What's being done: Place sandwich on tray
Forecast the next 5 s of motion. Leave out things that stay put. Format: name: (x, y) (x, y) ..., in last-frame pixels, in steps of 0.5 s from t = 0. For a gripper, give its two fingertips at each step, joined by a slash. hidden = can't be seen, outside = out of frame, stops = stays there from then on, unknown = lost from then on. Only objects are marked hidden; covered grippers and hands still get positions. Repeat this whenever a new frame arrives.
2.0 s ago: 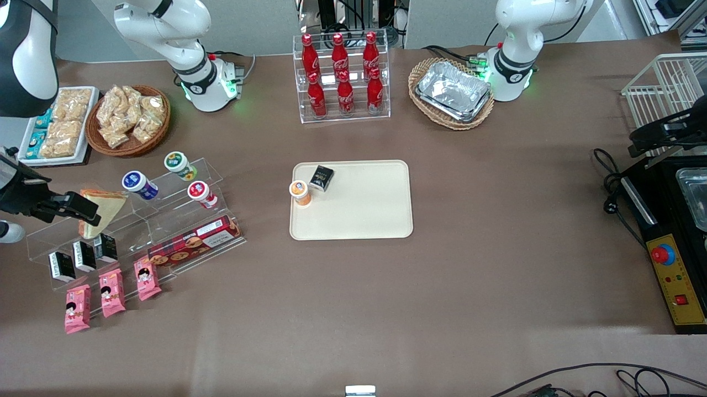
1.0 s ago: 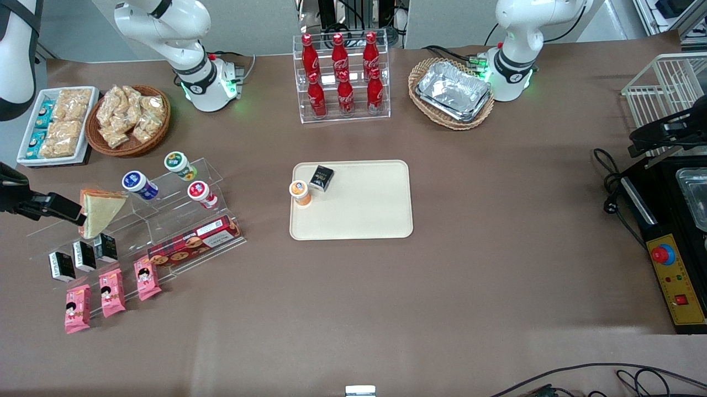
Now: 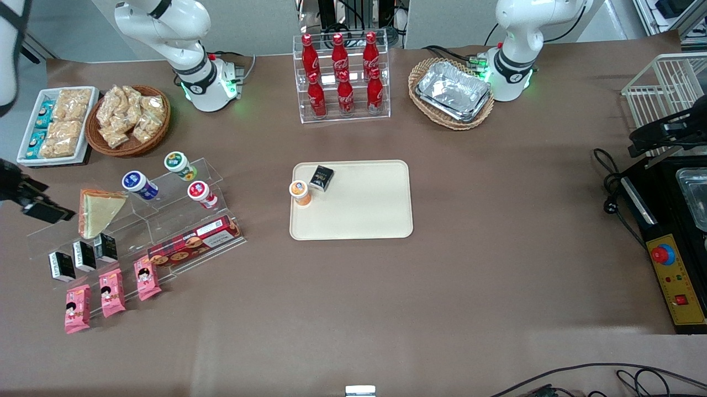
wrapped triangular sandwich: (101, 212) (101, 212) (101, 212) (101, 212) (101, 212) (101, 212) (101, 212) (101, 212) (100, 212) (86, 204) (56, 191)
gripper: (48, 191)/(73, 216) (14, 183)/(37, 208) (31, 188)/(53, 211) (53, 191)/(74, 211) (59, 190)/(82, 206) (69, 191)/(94, 204) (78, 195)/(102, 207) (88, 200)/(107, 210) (93, 203)/(103, 208) (83, 199)/(89, 202) (48, 181)/(55, 184)

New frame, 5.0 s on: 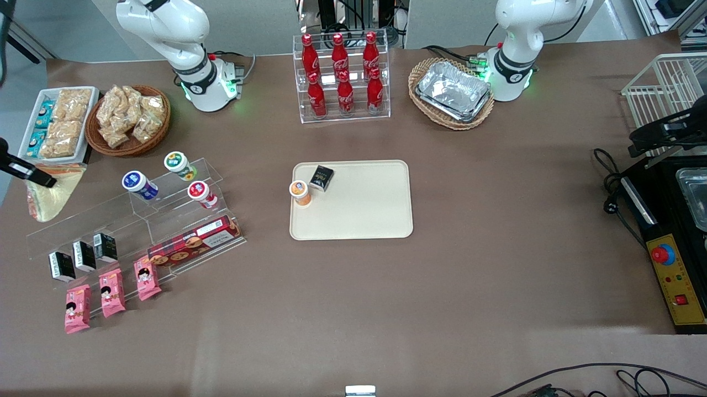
wrapped triangular sandwich: (53, 191) (98, 195) (180, 191) (250, 195) (297, 198) (330, 202) (347, 211) (353, 217) (352, 220) stops
gripper: (49, 182)/(56, 185) (92, 187)/(99, 191) (176, 183)/(181, 189) (248, 190)/(252, 197) (298, 192)/(301, 199) (335, 199)/(336, 205) (350, 208)/(351, 214) (355, 212)/(356, 219) (355, 216)/(356, 223) (354, 212)/(356, 233) (358, 211)/(361, 236)

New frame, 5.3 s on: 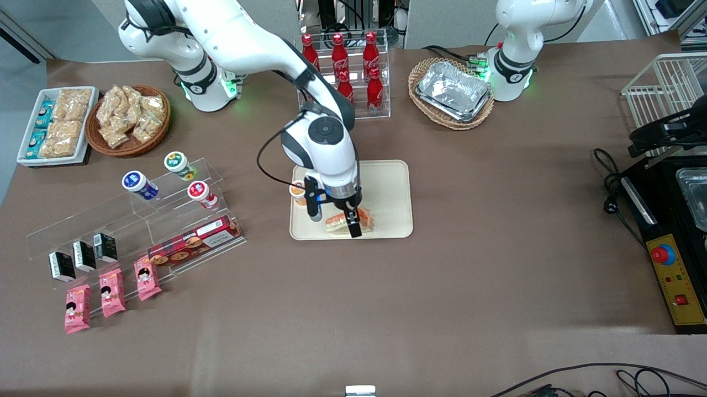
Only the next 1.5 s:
gripper: (353, 210)/(358, 236) (322, 190)/(336, 217) (255, 177)/(284, 198) (158, 188)/(196, 198)

